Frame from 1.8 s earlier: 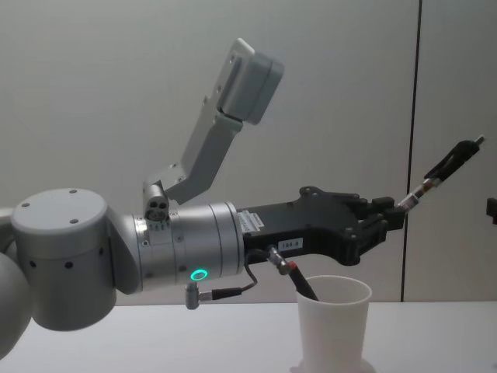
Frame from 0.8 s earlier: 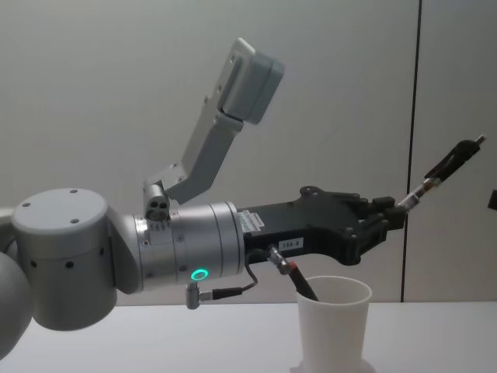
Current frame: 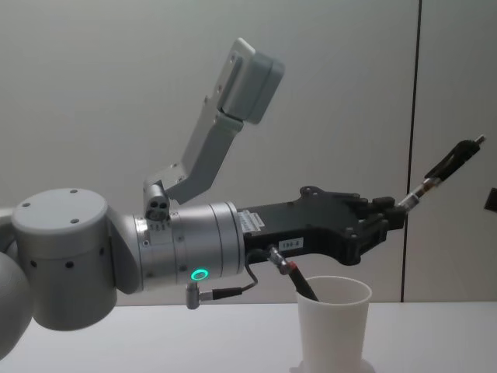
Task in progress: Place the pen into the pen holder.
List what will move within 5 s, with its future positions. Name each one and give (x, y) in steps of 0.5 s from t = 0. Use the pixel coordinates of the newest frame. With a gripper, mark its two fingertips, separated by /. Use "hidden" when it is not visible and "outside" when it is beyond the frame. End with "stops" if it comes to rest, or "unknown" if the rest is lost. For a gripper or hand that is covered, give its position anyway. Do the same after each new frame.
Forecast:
right gripper: (488, 197)/(495, 224) (479, 188)/(486, 215) (468, 177)/(474, 206) (460, 164)/(469, 196) (454, 157)/(464, 190) (445, 151)/(455, 186) (439, 147)/(450, 182) (435, 147)/(445, 177) (437, 148)/(443, 167) (441, 146)/(444, 158) (443, 141)/(446, 153)

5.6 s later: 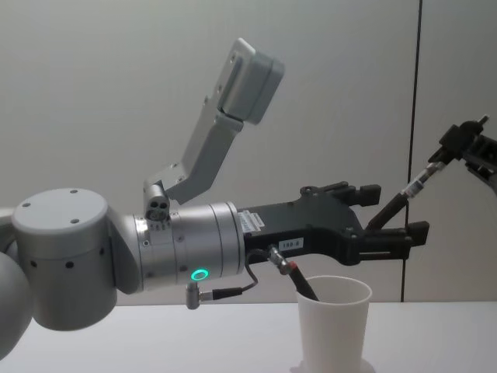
black retractable pen: (427, 175) (433, 173) (440, 172) (419, 176) (393, 186) (374, 206) (364, 222) (359, 231) (356, 236) (343, 311) (340, 329)
right gripper: (446, 134)/(449, 146) (450, 134)/(452, 146) (454, 134)/(456, 145) (429, 139)/(433, 149) (398, 150)/(403, 159) (377, 171)/(382, 179) (364, 188)/(370, 194) (357, 196)/(363, 201) (356, 200)/(361, 206) (349, 198)/(359, 214) (347, 196)/(360, 215)

